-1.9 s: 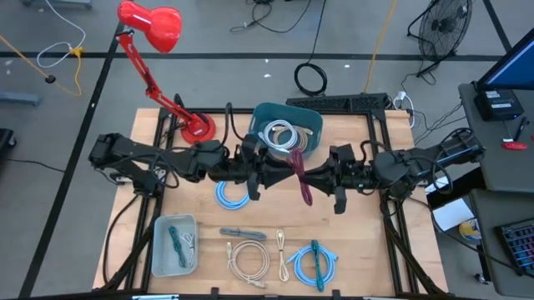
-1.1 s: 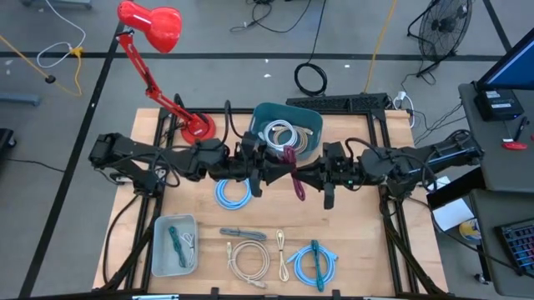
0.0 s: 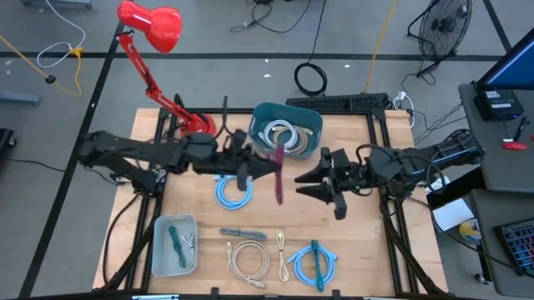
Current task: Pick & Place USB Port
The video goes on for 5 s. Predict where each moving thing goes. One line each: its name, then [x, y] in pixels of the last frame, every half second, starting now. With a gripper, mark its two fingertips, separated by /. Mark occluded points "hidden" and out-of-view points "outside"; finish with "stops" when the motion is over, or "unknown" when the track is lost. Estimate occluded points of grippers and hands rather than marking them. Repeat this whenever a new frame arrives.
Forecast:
maroon bundled cable: [279, 173] [230, 202] [191, 221] [183, 240] [181, 244] [180, 245] [178, 247] stops
robot's left gripper: [281, 167]/[281, 167] [234, 195]/[234, 195] [194, 214]/[194, 214] [186, 233]/[186, 233] [181, 236]/[182, 236] [180, 236]/[183, 237] [174, 243]/[181, 243] [197, 220]/[200, 220] [218, 184]/[219, 186] [230, 167]/[230, 171] [239, 183]/[238, 188]
robot's right gripper: [295, 187]/[294, 180] [296, 188]/[295, 179] [295, 188]/[295, 179] [295, 188]/[295, 179] [295, 188]/[295, 179] [295, 188]/[295, 180] [295, 188]/[295, 180] [296, 190]/[295, 181] [295, 181]/[296, 173] [292, 158]/[296, 151] [273, 171]/[277, 164]

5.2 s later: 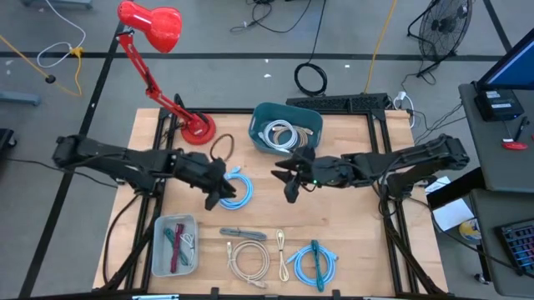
light blue coiled cable: [233, 190] [233, 190] [233, 190] [233, 190] [233, 190] [233, 187] [234, 178] [244, 156] [259, 127] [279, 117] [296, 120]
robot's left gripper: [236, 191]/[236, 196] [231, 198]/[232, 203] [234, 203]/[234, 209] [235, 199]/[236, 209] [234, 203]/[236, 213] [236, 202]/[236, 203] [231, 199]/[231, 199] [248, 175]/[248, 176] [262, 141]/[262, 142] [283, 131]/[283, 131] [302, 131]/[303, 131]
robot's right gripper: [271, 172]/[275, 165] [271, 176]/[275, 170] [272, 179]/[275, 173] [272, 180]/[275, 173] [272, 182]/[275, 175] [272, 183]/[275, 176] [272, 183]/[275, 176] [272, 186]/[275, 179] [282, 188]/[284, 181] [329, 156]/[331, 153] [339, 155]/[340, 153]

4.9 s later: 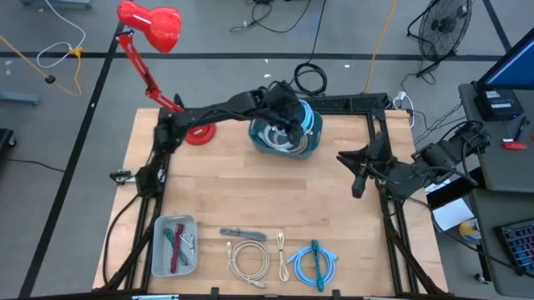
light blue coiled cable: [295, 118] [296, 125] [297, 132] [297, 135] stops
robot's left gripper: [301, 129]/[301, 129] [301, 140]/[301, 140] [303, 146]/[303, 146] [302, 148]/[304, 150] [299, 133]/[303, 140] [299, 119]/[303, 126] [281, 181]/[282, 192] [271, 213]/[271, 226] [254, 205]/[258, 217] [231, 190]/[236, 196] [229, 187]/[232, 190]
robot's right gripper: [337, 156]/[338, 153] [339, 157]/[340, 155] [337, 155]/[339, 153] [334, 157]/[335, 155] [333, 157]/[335, 155] [333, 158]/[334, 156] [332, 152]/[333, 150] [321, 155]/[322, 153] [297, 172]/[298, 167] [283, 198]/[283, 185] [275, 212]/[276, 199]

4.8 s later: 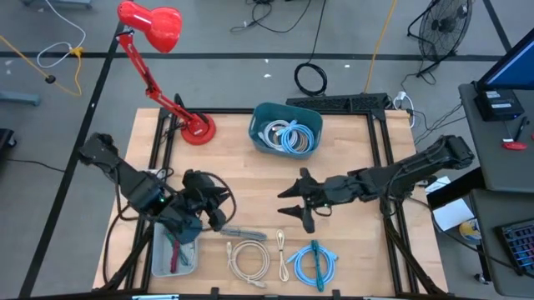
gray bundled cable: [243, 233] [243, 233] [243, 233] [243, 233] [243, 233] [243, 233] [243, 231] [243, 223] [241, 196] [246, 176] [249, 159]
robot's left gripper: [229, 189]/[232, 193] [237, 185]/[239, 188] [238, 184]/[239, 188] [235, 174]/[237, 177] [227, 160]/[229, 163] [225, 160]/[227, 163] [225, 160]/[227, 163] [225, 161]/[227, 164] [201, 134]/[203, 136] [229, 156]/[228, 159] [251, 152]/[246, 159]
robot's right gripper: [277, 209]/[278, 196] [262, 226]/[262, 214] [258, 231]/[258, 219] [254, 232]/[254, 221] [251, 234]/[252, 222] [252, 239]/[252, 228] [255, 233]/[255, 228] [255, 226]/[255, 225] [253, 195]/[253, 194] [265, 169]/[265, 168] [264, 170]/[264, 169]

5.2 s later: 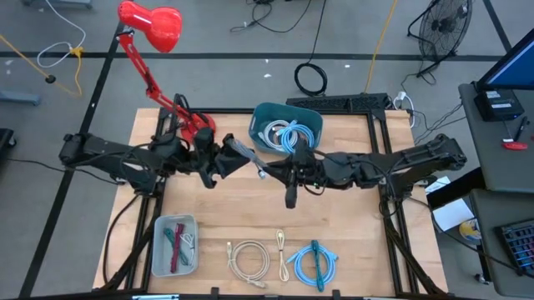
gray bundled cable: [249, 158] [249, 157] [249, 161] [233, 179] [214, 220] [187, 251] stops
robot's left gripper: [254, 153]/[250, 160] [255, 155]/[253, 159] [250, 156]/[250, 157] [235, 177]/[235, 178] [220, 218]/[220, 218] [190, 249]/[191, 249] [179, 237]/[180, 237] [184, 242]/[185, 242] [186, 244]/[187, 244] [186, 243]/[190, 243] [179, 239]/[185, 239]
robot's right gripper: [263, 167]/[264, 166] [263, 164]/[264, 163] [263, 174]/[264, 167] [288, 169]/[288, 156] [310, 175]/[310, 163] [306, 178]/[306, 166] [305, 184]/[304, 172] stops

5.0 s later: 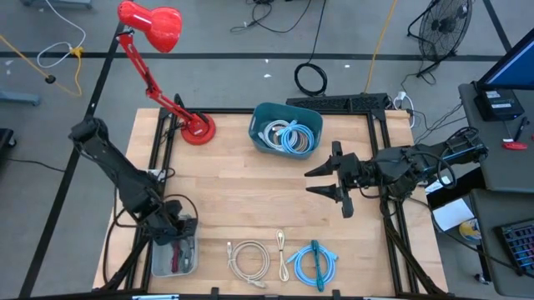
robot's left gripper: [180, 240]/[186, 240] [192, 215]/[197, 214] [220, 161]/[223, 162] [237, 152]/[240, 156] [249, 184]/[250, 190] [237, 222]/[237, 229] [241, 233]/[242, 239] [238, 234]/[239, 240] [232, 246]/[232, 253] [226, 266]/[226, 273] [235, 254]/[231, 261]
robot's right gripper: [306, 188]/[305, 176] [306, 188]/[304, 175] [304, 171]/[306, 159] [306, 119]/[313, 111] [293, 159]/[295, 151] [296, 191]/[296, 183] [296, 193]/[296, 186] [297, 199]/[296, 191] [296, 198]/[296, 191] [296, 197]/[296, 189] [294, 189]/[295, 181]

